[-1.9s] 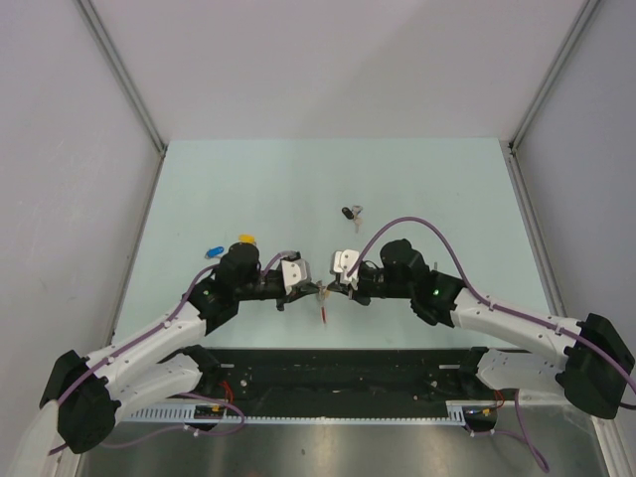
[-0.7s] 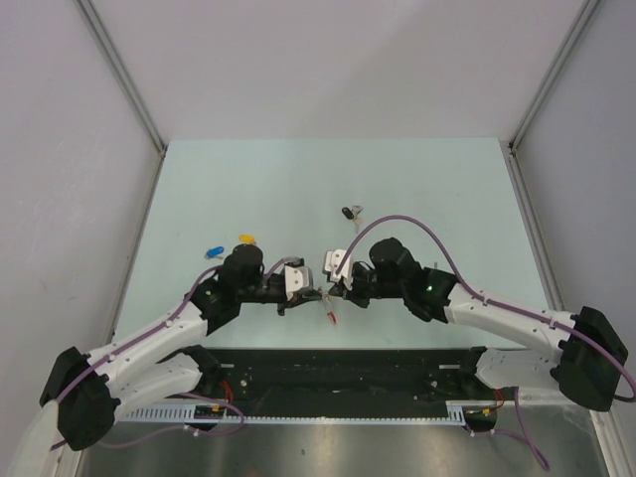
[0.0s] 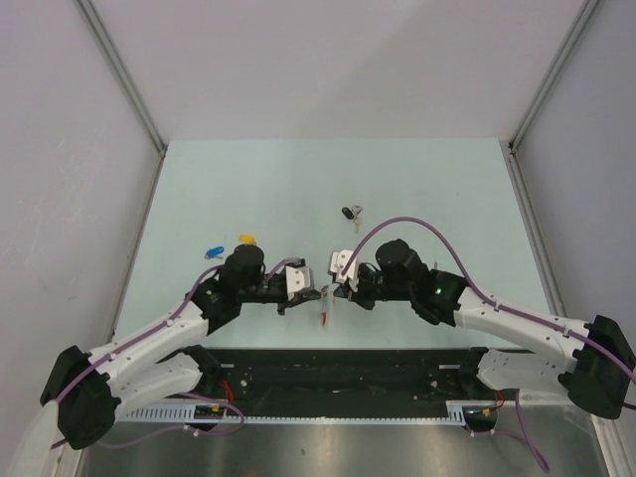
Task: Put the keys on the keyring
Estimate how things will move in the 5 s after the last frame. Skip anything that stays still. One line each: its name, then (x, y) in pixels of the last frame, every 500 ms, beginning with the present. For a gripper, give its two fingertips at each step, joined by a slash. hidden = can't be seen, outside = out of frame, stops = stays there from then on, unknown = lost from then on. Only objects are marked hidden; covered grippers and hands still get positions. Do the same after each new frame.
robot's right gripper: (334, 293)/(334, 293) (333, 295)/(333, 295) (331, 295)/(331, 295) (332, 294)/(332, 294) (331, 294)/(331, 294) (328, 292)/(328, 292) (326, 292)/(326, 292) (326, 291)/(326, 291) (324, 292)/(324, 292) (322, 298)/(322, 298) (321, 298)/(321, 298)

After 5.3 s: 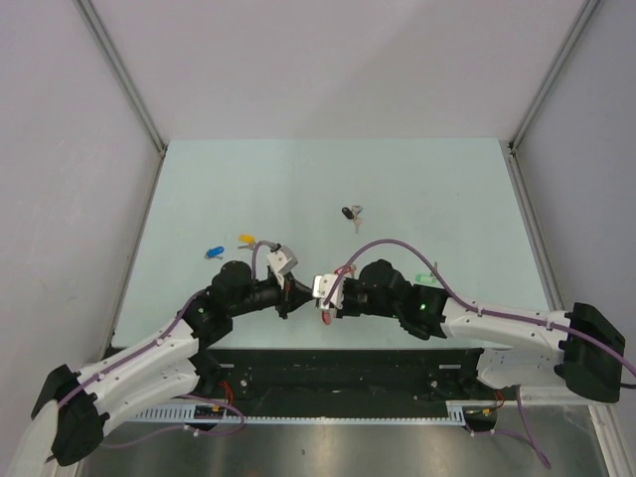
key with red tag: (325, 313) (324, 310) (319, 308) (333, 311) (336, 311) (335, 312) (327, 317) (324, 317) (326, 315) (317, 317) (309, 318)
robot's left gripper: (316, 292)/(316, 292) (313, 285)/(315, 286) (306, 269)/(315, 285) (316, 279)/(320, 300) (322, 290)/(324, 301) (326, 294)/(327, 297) (323, 292)/(323, 292) (319, 287)/(319, 287) (318, 284)/(318, 284) (311, 280)/(317, 285) (303, 253)/(311, 270)

